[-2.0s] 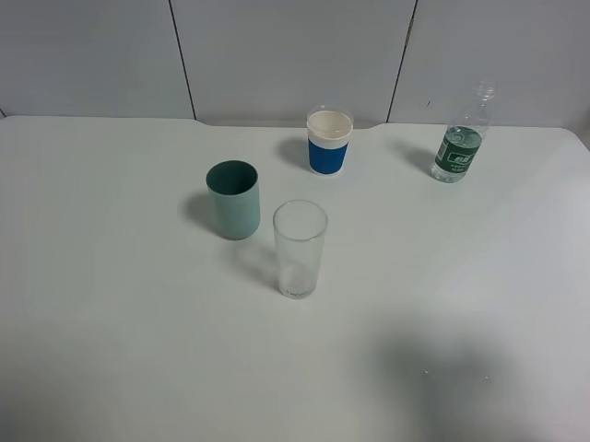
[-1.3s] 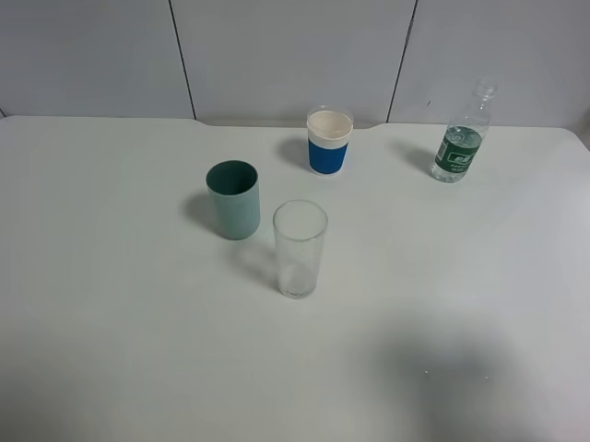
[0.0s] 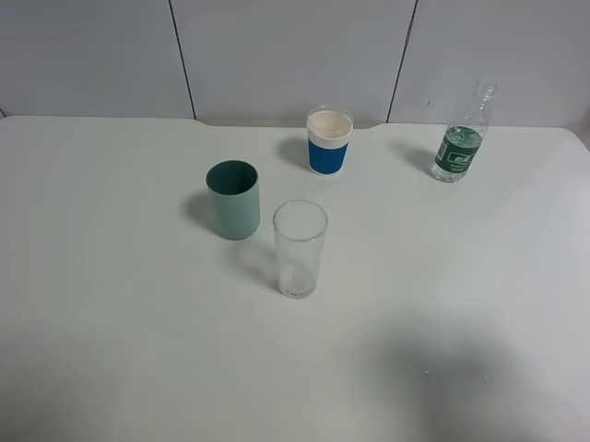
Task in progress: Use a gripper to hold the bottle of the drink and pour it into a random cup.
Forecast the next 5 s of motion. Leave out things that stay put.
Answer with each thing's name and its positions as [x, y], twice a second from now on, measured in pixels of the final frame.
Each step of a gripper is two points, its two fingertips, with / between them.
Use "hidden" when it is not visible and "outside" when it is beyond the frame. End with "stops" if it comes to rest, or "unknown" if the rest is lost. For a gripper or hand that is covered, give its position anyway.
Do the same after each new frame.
black gripper: outside outside outside outside [558, 190]/[558, 172] [527, 188]/[518, 170] [495, 188]/[480, 170] [462, 198]/[450, 179] [443, 210]/[434, 188] [448, 184]/[451, 158] [451, 174]/[460, 149]

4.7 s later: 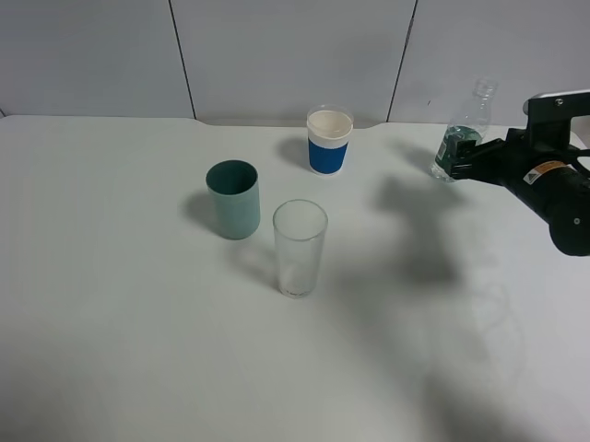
clear plastic bottle with green label: [463, 137] [463, 137] [463, 137] [463, 137] [463, 137] [461, 136] [462, 127] [461, 109] [450, 87] [443, 62] [435, 46]
black gripper: [451, 173]/[458, 146] [452, 175]/[460, 150] [451, 171]/[458, 146] [440, 157]/[442, 132] [426, 159]/[429, 135] [423, 161]/[428, 137] [426, 152]/[436, 129] [423, 134]/[433, 113] [411, 114]/[422, 93] [403, 90]/[418, 66] [395, 80]/[410, 51]

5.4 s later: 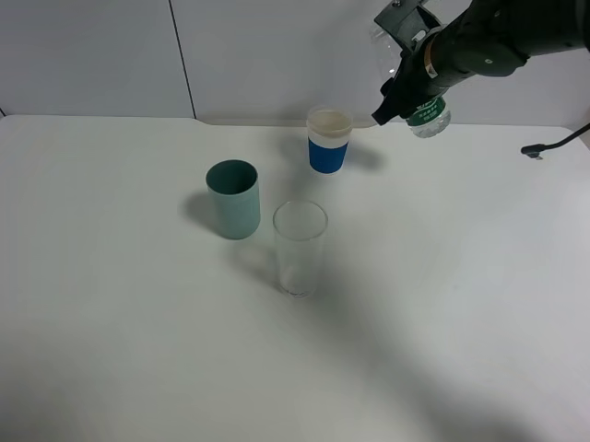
clear plastic bottle with green label: [410, 84] [399, 71] [394, 72] [397, 83] hidden hidden hidden hidden hidden hidden hidden
black gripper: [374, 119]/[389, 87] [363, 114]/[382, 80] [362, 123]/[384, 74] [369, 137]/[394, 74] [373, 139]/[398, 71] [377, 136]/[400, 66] [377, 142]/[398, 66] [379, 148]/[396, 66] [382, 146]/[396, 65] [386, 142]/[397, 63] [390, 139]/[398, 60]

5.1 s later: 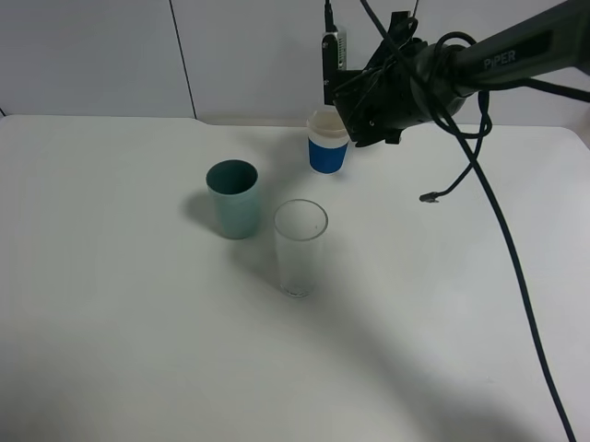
black gripper: [391, 138]/[398, 60] [391, 138]/[398, 60] [391, 138]/[398, 60] [390, 137]/[397, 59] [393, 136]/[398, 58] [397, 134]/[400, 56] [398, 134]/[400, 55] [399, 134]/[400, 55] stops

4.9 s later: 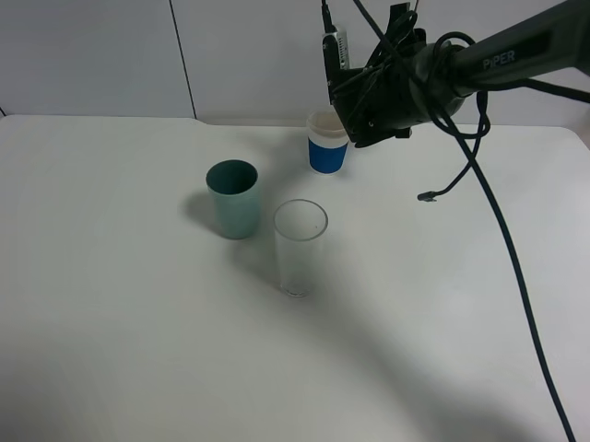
black gripper: [403, 133]/[400, 54] [403, 133]/[400, 54] [403, 133]/[400, 54] [406, 132]/[400, 53] [410, 131]/[399, 53] [412, 130]/[399, 53] [416, 129]/[399, 53] [419, 128]/[399, 53] [420, 122]/[400, 49] [415, 103]/[405, 37] [410, 84]/[410, 24]

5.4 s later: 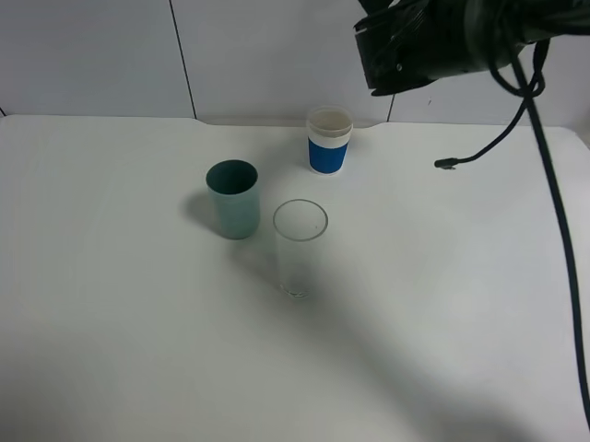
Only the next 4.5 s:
clear plastic bottle with green label: hidden hidden [448, 37] [424, 104] [408, 135] [387, 153] [390, 156] [391, 161] [392, 168] [384, 169]
black gripper: [406, 69]/[415, 14] [394, 33]/[419, 17] [389, 58]/[413, 53] [388, 136]/[397, 115] [374, 155]/[394, 139] [356, 170]/[382, 156] [359, 174]/[384, 160] [360, 179]/[385, 164] [363, 186]/[387, 170] [355, 188]/[380, 171]

